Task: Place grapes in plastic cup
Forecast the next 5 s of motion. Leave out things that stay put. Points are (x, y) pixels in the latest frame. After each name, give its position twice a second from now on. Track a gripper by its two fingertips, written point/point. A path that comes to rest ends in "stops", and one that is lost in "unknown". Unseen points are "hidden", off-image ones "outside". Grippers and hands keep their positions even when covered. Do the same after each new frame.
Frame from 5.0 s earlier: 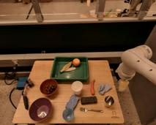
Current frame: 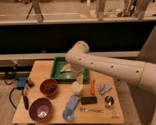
robot's right gripper: (80, 84)/(71, 69) (76, 83)/(67, 69) (73, 82)/(62, 69) (68, 82)/(56, 70) (65, 82)/(53, 69) (63, 81)/(51, 69) (60, 81)/(49, 70) (58, 80)/(48, 71) (53, 77)/(51, 76) (52, 78)/(51, 78) (52, 81)/(51, 80)

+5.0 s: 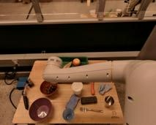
robot's right gripper: (52, 81)/(51, 80) (52, 81)/(51, 81) (52, 82)/(51, 81) (51, 83)/(50, 81) (51, 84)/(48, 81) (51, 84)/(47, 81) (50, 85)/(46, 82) (49, 85)/(45, 82) (48, 85)/(45, 82) stops

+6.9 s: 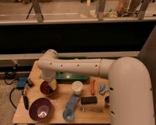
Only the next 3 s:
robot's right gripper: (53, 89)/(39, 79) (54, 89)/(40, 80) (55, 90)/(42, 81) (55, 90)/(43, 81) (55, 90)/(44, 82) (55, 90)/(44, 83) (54, 90)/(44, 84)

